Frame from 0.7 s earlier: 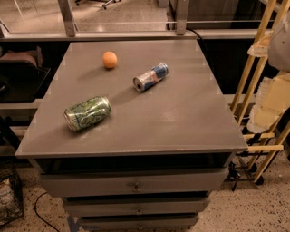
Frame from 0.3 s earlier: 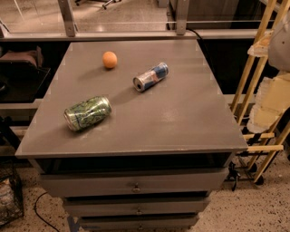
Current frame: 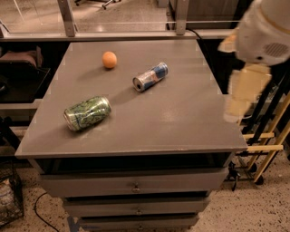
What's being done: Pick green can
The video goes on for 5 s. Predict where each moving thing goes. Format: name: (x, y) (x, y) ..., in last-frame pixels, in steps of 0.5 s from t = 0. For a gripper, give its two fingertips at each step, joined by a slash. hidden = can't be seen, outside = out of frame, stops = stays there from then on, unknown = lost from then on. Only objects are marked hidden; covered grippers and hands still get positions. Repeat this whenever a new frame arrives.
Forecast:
green can: (87, 113) (87, 113) (87, 113) (87, 113) (87, 113) (87, 113) (87, 113) (87, 113) (85, 113) (83, 109) (86, 98)
robot gripper: (230, 120)/(219, 49) (189, 108)/(168, 49) (156, 106)/(123, 55) (152, 105)/(118, 55) (140, 107)/(105, 60) (125, 111)/(88, 67) (110, 114)/(72, 74) (105, 119)/(74, 87) (100, 120)/(78, 95) (97, 116)/(83, 96) (101, 108)/(87, 87)

